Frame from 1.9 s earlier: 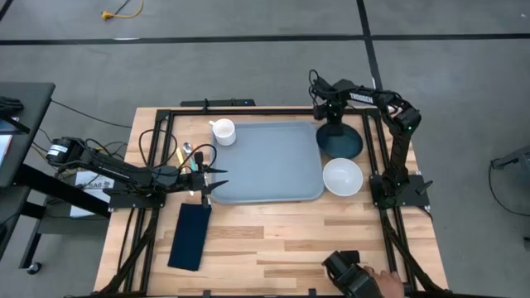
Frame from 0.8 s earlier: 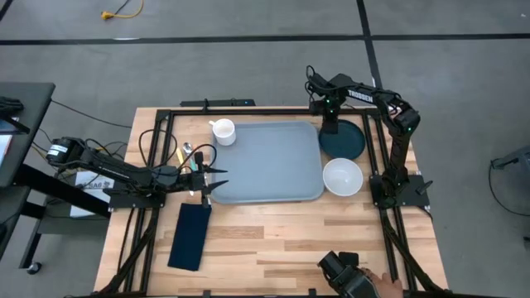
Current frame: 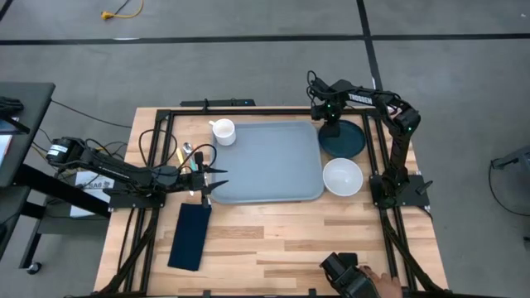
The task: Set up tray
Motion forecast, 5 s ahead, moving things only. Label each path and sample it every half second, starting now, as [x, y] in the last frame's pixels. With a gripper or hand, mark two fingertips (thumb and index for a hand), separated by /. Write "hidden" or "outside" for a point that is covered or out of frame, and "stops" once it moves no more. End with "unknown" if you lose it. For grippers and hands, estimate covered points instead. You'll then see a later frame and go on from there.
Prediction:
dark teal plate: [342, 140] [342, 141] [341, 142] [338, 138] [334, 117] [306, 125] [282, 141] [280, 152] [282, 154] [278, 153] [276, 153]
human hand: [358, 283]/[360, 267] [358, 283]/[360, 266] [358, 284]/[362, 268] [360, 282]/[366, 266] [358, 275]/[369, 255] [325, 288]/[342, 275] [307, 296]/[325, 292] outside outside outside outside
robot's right gripper: [330, 126]/[329, 121] [331, 124]/[331, 119] [333, 125]/[333, 123] [336, 117]/[336, 117] [337, 93]/[337, 93] [314, 94]/[314, 94] [289, 118]/[289, 118] [297, 135]/[297, 135] [297, 137]/[297, 137] [296, 138]/[296, 138] [292, 138]/[292, 138]

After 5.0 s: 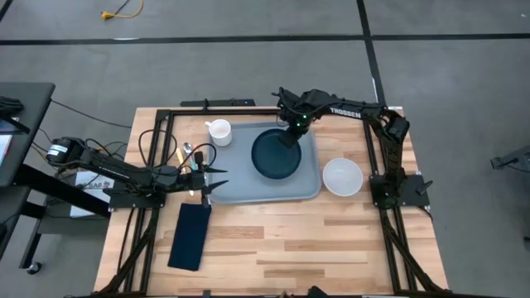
dark teal plate: [276, 153] [274, 152] [273, 153] [269, 154] [267, 159] [269, 165] [277, 171] [288, 179] [287, 191] [283, 195] [280, 197]
robot's left gripper: [228, 172]/[229, 180] [228, 172]/[229, 180] [228, 172]/[229, 180] [228, 172]/[229, 180] [229, 190]/[227, 198] [229, 182]/[229, 190] [239, 173]/[239, 182] [249, 178]/[246, 186] [254, 182]/[250, 189] [255, 187]/[251, 192] [255, 179]/[251, 183]
robot's right gripper: [292, 138]/[292, 138] [291, 137]/[291, 136] [289, 136]/[289, 136] [285, 135]/[285, 135] [281, 140]/[282, 140] [280, 149]/[280, 148] [289, 146]/[289, 146] [293, 156]/[293, 156] [288, 166]/[288, 166] [281, 168]/[281, 168] [280, 170]/[280, 170]

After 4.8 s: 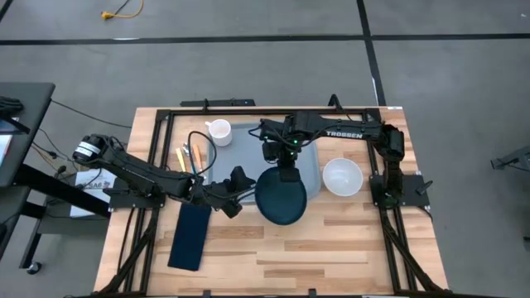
dark teal plate: [281, 196] [280, 197] [280, 196] [279, 195] [276, 191] [270, 186] [259, 176] [248, 164] stops
robot's left gripper: [256, 181]/[252, 186] [258, 193]/[253, 196] [263, 188]/[258, 190] [260, 188]/[259, 188] [255, 188]/[255, 188] [250, 186]/[249, 186] [239, 184]/[239, 184] [228, 170]/[228, 170] [227, 167]/[226, 167] stops
robot's right gripper: [280, 170]/[280, 170] [280, 170]/[280, 170] [280, 170]/[280, 170] [279, 170]/[279, 170] [276, 170]/[275, 167] [275, 173]/[273, 161] [275, 158]/[274, 145] [279, 144]/[281, 132] [281, 145]/[283, 133] stops

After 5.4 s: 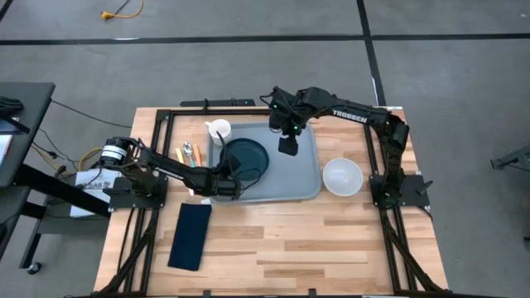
robot's left gripper: [226, 165]/[226, 166] [227, 166]/[223, 171] [226, 169]/[221, 176] [218, 189]/[213, 198] [225, 192]/[221, 200] [226, 176]/[225, 186] [225, 187]/[223, 196] [223, 200]/[219, 209] [224, 197]/[221, 206] stops
robot's right gripper: [281, 148]/[283, 136] [281, 150]/[283, 138] [282, 150]/[284, 138] [292, 154]/[292, 142] [312, 153]/[315, 141] [326, 157]/[330, 144] [323, 173]/[329, 160] [322, 199]/[330, 187] [324, 206]/[325, 191] [336, 165]/[347, 155] [336, 180]/[345, 170]

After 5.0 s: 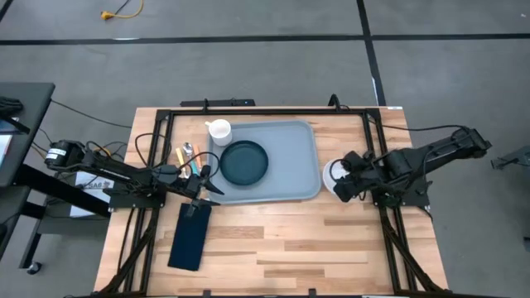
white bowl: [343, 176] [343, 176] [342, 176] [342, 176] [342, 177] [342, 176] [341, 175] [333, 167] [315, 150] [282, 146] [263, 148]
robot's right gripper: [336, 180]/[345, 170] [329, 194]/[335, 182] [328, 199]/[334, 186] [332, 200]/[337, 190] [334, 195]/[335, 194] [335, 195]/[335, 195] [336, 195]/[337, 195] [325, 186]/[325, 186] [307, 168]/[307, 168] [278, 164]/[278, 164] [266, 167]/[266, 167]

